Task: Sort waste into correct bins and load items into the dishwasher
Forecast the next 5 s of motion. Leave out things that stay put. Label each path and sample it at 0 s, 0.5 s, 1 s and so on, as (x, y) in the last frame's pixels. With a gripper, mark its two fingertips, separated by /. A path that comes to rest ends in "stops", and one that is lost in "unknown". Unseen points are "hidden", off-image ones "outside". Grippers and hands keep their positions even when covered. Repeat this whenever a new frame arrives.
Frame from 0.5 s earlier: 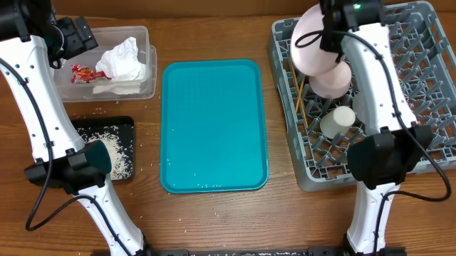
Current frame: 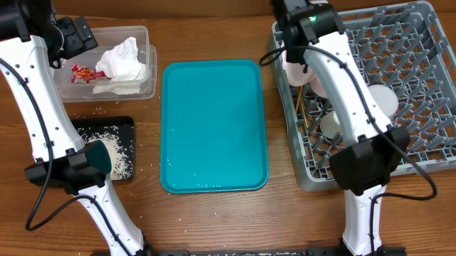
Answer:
robot's right gripper: (305, 52)/(327, 51) (324, 24)/(365, 35) (341, 39)/(385, 54) (346, 129)/(391, 142) (346, 140)/(392, 147) (356, 164)/(402, 166) (348, 150)/(387, 151) (339, 140)/(377, 136) (337, 139)/(374, 135) (323, 148)/(361, 140) (332, 144)/(369, 143)

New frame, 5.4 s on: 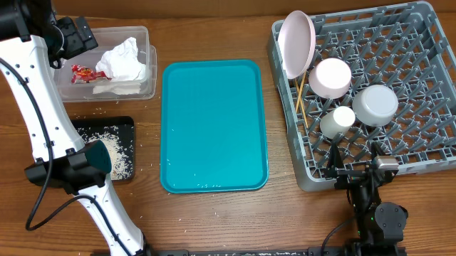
robot's left gripper: (55, 63)/(93, 44) (55, 63)/(93, 44) (55, 63)/(93, 44) (74, 68)/(111, 53) (120, 123)/(158, 115) (124, 154)/(160, 148) (125, 155)/(161, 150) (117, 148)/(155, 144) (123, 151)/(161, 150) stops

